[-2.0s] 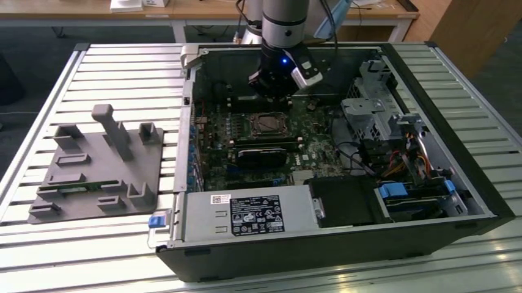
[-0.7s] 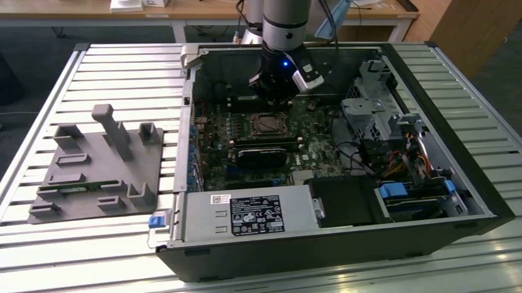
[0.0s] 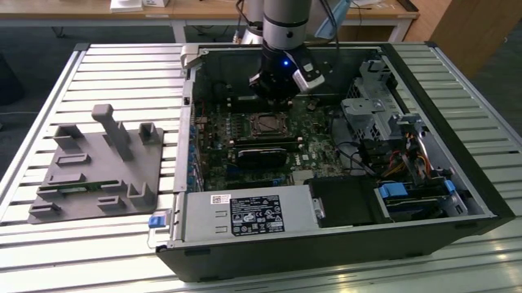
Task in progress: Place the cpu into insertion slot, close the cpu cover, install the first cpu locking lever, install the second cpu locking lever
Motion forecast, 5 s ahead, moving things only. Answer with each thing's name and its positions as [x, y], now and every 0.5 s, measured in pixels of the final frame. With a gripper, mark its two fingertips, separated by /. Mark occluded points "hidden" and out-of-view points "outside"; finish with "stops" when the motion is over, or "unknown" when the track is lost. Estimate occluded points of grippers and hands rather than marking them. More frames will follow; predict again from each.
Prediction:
gripper: [275, 114]/[275, 114] [275, 110]/[275, 110] [276, 105]/[276, 105] [276, 105]/[276, 105] [277, 109]/[277, 109] [278, 115]/[278, 115] [278, 118]/[278, 118] [278, 122]/[278, 122] [278, 125]/[278, 125] [275, 126]/[275, 126] [275, 130]/[275, 130]

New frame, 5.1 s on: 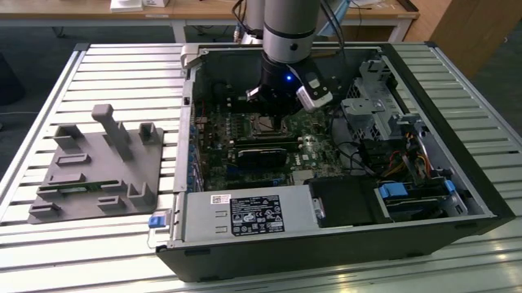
metal CPU locking lever: [277, 129] [275, 130] [274, 131] [272, 131] [271, 132] [270, 132] [269, 133] stops
gripper: [275, 130]/[275, 131] [275, 130]/[274, 130] [269, 132]/[269, 132] [264, 133]/[263, 133] [263, 136]/[262, 136] [262, 136]/[262, 136] [259, 138]/[259, 138] [257, 138]/[256, 138] stops

